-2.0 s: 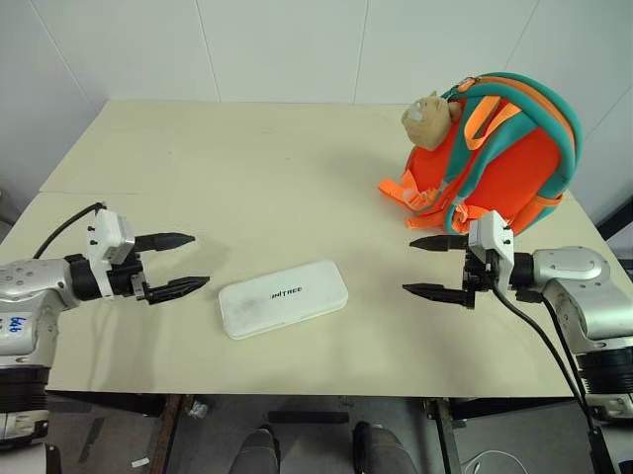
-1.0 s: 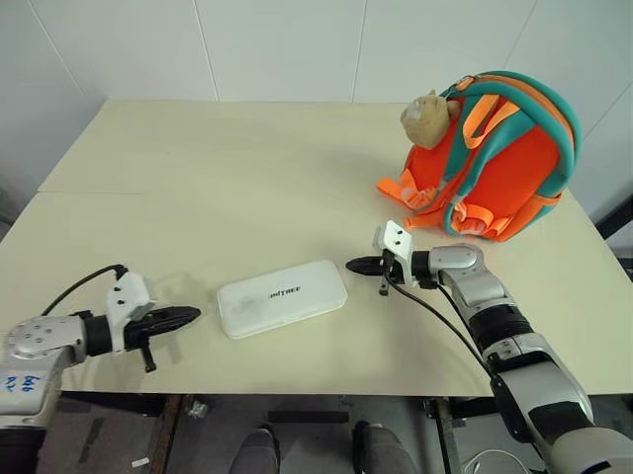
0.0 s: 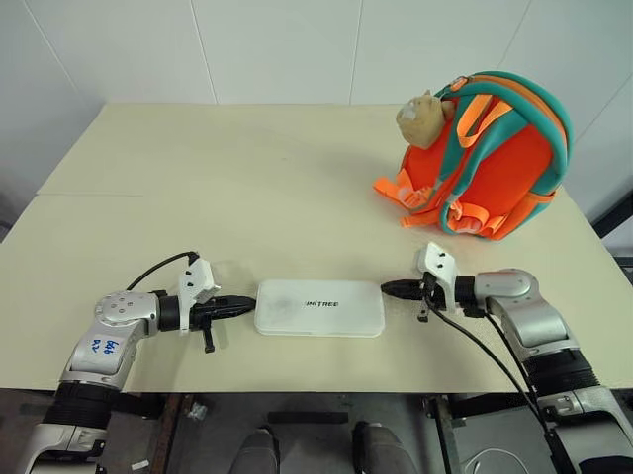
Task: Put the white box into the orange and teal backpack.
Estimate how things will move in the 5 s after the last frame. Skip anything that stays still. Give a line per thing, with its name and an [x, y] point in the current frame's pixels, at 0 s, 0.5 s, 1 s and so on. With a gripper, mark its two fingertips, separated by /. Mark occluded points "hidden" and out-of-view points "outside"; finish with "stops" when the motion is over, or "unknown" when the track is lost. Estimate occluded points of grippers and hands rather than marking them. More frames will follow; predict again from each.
white box: [319, 307] [324, 308] [333, 308] [335, 302] [335, 302] [335, 302] [331, 301] [319, 299] [324, 297] [300, 284] [287, 277]
left gripper: [255, 301]/[256, 305] [259, 304]/[260, 307] [267, 305]/[268, 309] [271, 301]/[272, 305] [237, 283]/[252, 313] [256, 294]/[262, 295] [276, 299]/[283, 294] [286, 292]/[295, 284] [289, 296]/[296, 292] [265, 286]/[271, 281] [254, 281]/[259, 277]
right gripper: [381, 286]/[380, 289] [419, 298]/[418, 301] [397, 306]/[396, 309] [398, 297]/[398, 300] [419, 292]/[413, 318] [409, 295]/[404, 328] [391, 294]/[384, 330] [379, 295]/[372, 332] [388, 298]/[381, 335] [485, 231]/[450, 253] [430, 176]/[417, 180]

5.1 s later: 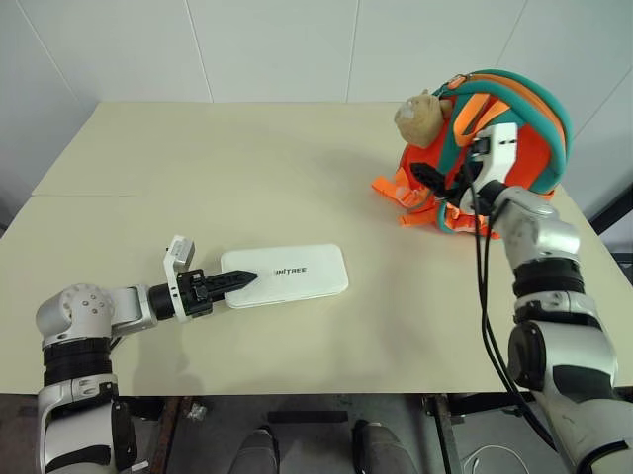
white box: [285, 276] [262, 272] [232, 271] [231, 254] [253, 231] [265, 224] [290, 202] [301, 201] hidden hidden hidden
orange and teal backpack: [492, 158] [444, 173] [387, 206] [384, 228] [395, 237] [396, 239] [404, 238] [405, 244] [400, 245] [397, 244] [393, 243]
tan plush zipper charm: [427, 121] [380, 150] [322, 202] [322, 231] [330, 238] [325, 241] [325, 230] [329, 247] [325, 243] [320, 242] [308, 238]
left gripper: [252, 280]/[257, 276] [231, 280]/[236, 275] [202, 282]/[207, 277] [199, 262]/[205, 264] [215, 234]/[223, 246] [226, 215]/[233, 236] [254, 191]/[259, 216] [273, 197]/[278, 219] [324, 208]/[324, 231] [335, 210]/[331, 241] [301, 191]/[302, 237]
right gripper: [419, 165]/[410, 166] [398, 198]/[389, 202] [373, 240]/[366, 251] [376, 270]/[371, 282] [375, 281]/[368, 293] [371, 285]/[364, 296] [370, 286]/[363, 298] [372, 290]/[365, 302] [374, 295]/[367, 306] [373, 295]/[366, 307] [369, 293]/[362, 305]

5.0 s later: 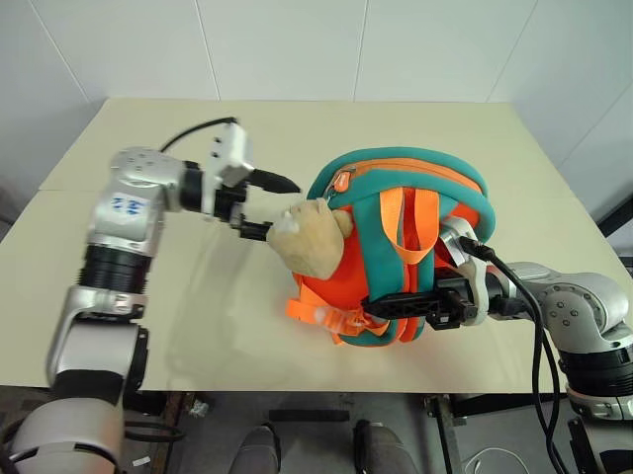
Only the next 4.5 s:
orange and teal backpack: [393, 243] [396, 243] [396, 243] [396, 243] [396, 244] [387, 243] [383, 243] [384, 245] [379, 243] [378, 241]
tan plush zipper charm: [308, 238] [330, 244] [340, 247] [336, 249] [332, 251] [280, 215] [260, 220] [276, 262] [268, 271] [271, 255]
left gripper: [301, 191]/[302, 237] [304, 200]/[299, 253] [323, 213]/[316, 272] [326, 223]/[324, 279] [329, 233]/[332, 286] [275, 210]/[277, 243] [256, 220]/[257, 240] [273, 262]/[273, 279] [251, 280]/[260, 312] [237, 282]/[252, 323]
right gripper: [369, 293]/[362, 305] [367, 291]/[361, 303] [366, 288]/[359, 300] [366, 288]/[360, 300] [366, 288]/[360, 300] [366, 288]/[359, 300] [365, 290]/[358, 302] [368, 290]/[360, 304] [409, 273]/[397, 301] [449, 263]/[438, 300]

